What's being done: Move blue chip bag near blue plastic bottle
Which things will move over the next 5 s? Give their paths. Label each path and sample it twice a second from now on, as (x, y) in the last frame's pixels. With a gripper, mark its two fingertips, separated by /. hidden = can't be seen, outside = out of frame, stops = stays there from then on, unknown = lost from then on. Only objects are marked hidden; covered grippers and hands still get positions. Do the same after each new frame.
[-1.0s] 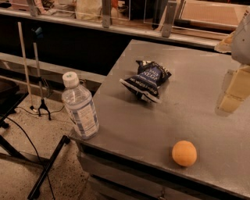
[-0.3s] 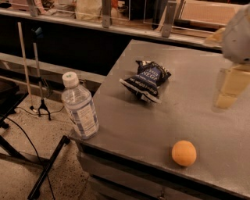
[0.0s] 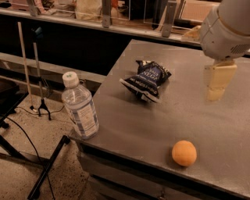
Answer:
blue chip bag: (146, 81) (146, 81) (146, 81) (146, 81) (146, 81) (146, 81) (146, 81) (143, 79) (140, 78) (139, 73) (140, 67)
robot gripper with yellow fingers: (182, 38)/(211, 102) (175, 38)/(211, 99) (167, 37)/(207, 96) (153, 39)/(197, 89) (142, 41)/(186, 85) (135, 50)/(176, 88) (132, 59)/(166, 90) (136, 63)/(157, 82) (141, 66)/(149, 75) (140, 62)/(147, 70) (141, 56)/(149, 64)

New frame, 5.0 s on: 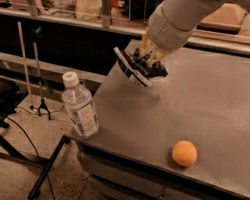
blue chip bag: (140, 67) (137, 72) (134, 81) (128, 88) (123, 93) (120, 95) (117, 98) (117, 100) (119, 102) stops
robot gripper with yellow fingers: (141, 56)/(149, 64) (139, 61)/(146, 70) (135, 71)/(143, 79) (129, 78)/(137, 86) (124, 84)/(132, 91) (120, 86)/(128, 94) (116, 89)/(124, 96) (113, 89)/(124, 99) (108, 86)/(132, 106) (99, 68)/(147, 111) (106, 57)/(157, 105)

